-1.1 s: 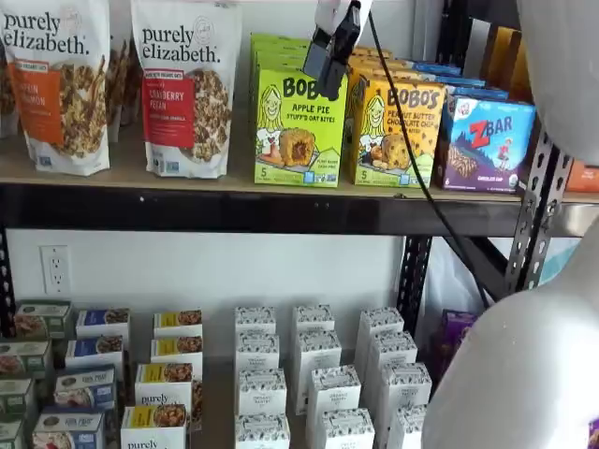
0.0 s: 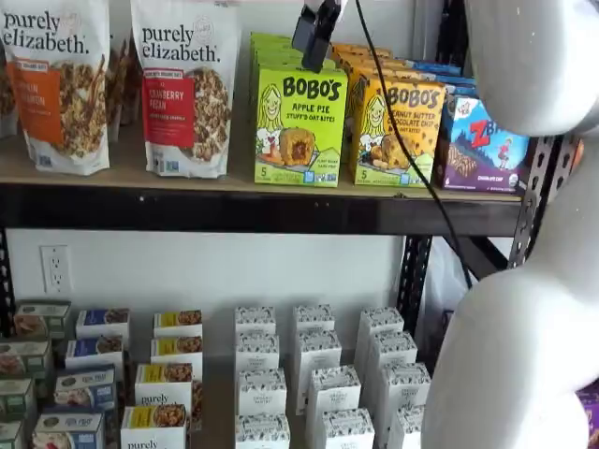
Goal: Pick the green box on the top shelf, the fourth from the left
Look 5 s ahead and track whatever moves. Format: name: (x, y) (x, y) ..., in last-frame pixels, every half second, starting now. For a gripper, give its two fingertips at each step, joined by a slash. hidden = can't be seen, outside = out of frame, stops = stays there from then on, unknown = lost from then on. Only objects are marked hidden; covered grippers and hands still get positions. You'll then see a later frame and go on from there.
white gripper with black fingers: (311, 69)/(299, 49) (307, 79)/(298, 57) (307, 87)/(298, 65) (309, 97)/(300, 75) (311, 107)/(302, 83) (311, 113)/(303, 90) (310, 117)/(303, 94) (310, 117)/(303, 94) (308, 116)/(304, 103) stops

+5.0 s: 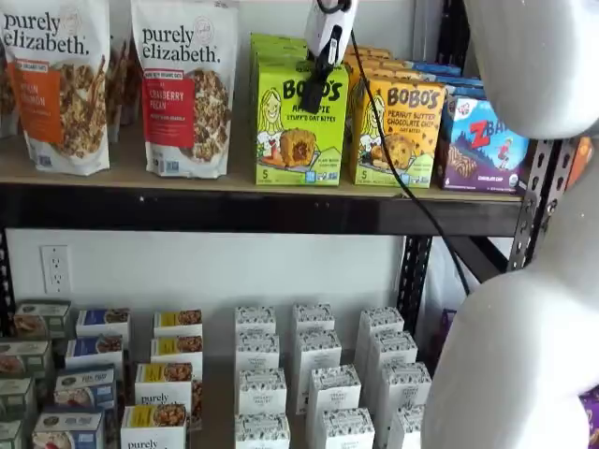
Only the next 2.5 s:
green Bobo's apple pie box: (300, 123) (302, 120) (305, 120) (315, 120) (329, 130) (337, 147)
white gripper with black fingers: (308, 111)/(306, 105) (309, 108)/(307, 101) (313, 104)/(311, 97) (324, 102)/(321, 95) (337, 113)/(334, 106) (345, 132)/(343, 123)

